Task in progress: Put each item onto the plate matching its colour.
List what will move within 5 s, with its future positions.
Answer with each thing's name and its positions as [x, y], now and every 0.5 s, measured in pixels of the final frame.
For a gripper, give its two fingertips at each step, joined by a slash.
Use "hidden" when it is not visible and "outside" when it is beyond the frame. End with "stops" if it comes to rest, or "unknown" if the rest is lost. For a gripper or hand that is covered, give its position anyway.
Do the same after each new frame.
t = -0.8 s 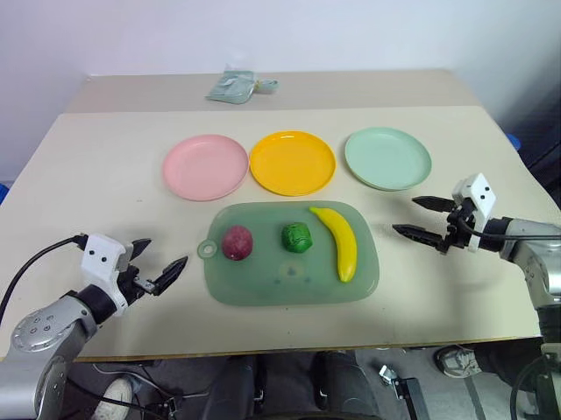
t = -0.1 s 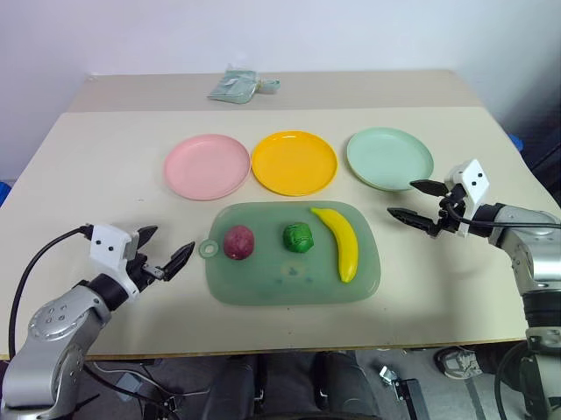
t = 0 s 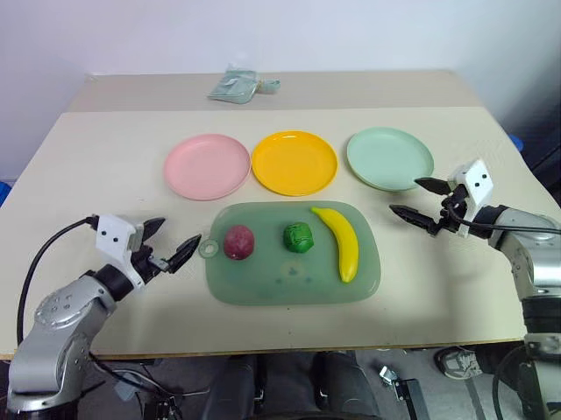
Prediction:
purple-red round fruit: [238, 242] [241, 241] [242, 241] [224, 191] [210, 160] [213, 163] [214, 165] [212, 166] [208, 166] stops
small green cabbage: [298, 237] [301, 237] [302, 237] [303, 237] [302, 237] [303, 237] [303, 225] [328, 179] [365, 168] [396, 160] [394, 160]
yellow banana: [344, 241] [346, 241] [347, 241] [348, 241] [347, 241] [348, 241] [347, 241] [346, 241] [343, 241] [344, 241] [334, 209]
left gripper: [166, 219]/[202, 234] [209, 223]/[236, 249] [232, 227]/[252, 255] [215, 182]/[237, 200] [199, 155]/[225, 163] [220, 201]/[243, 225] [241, 233]/[261, 270] [249, 235]/[268, 273] [253, 234]/[273, 272] stops
right gripper: [414, 180]/[389, 207] [391, 190]/[370, 221] [364, 209]/[348, 247] [346, 211]/[331, 252] [339, 204]/[322, 243] [323, 211]/[305, 247] [313, 211]/[298, 236] [328, 182]/[310, 199] [338, 192]/[319, 216] [347, 206]/[326, 232] [332, 185]/[313, 201]

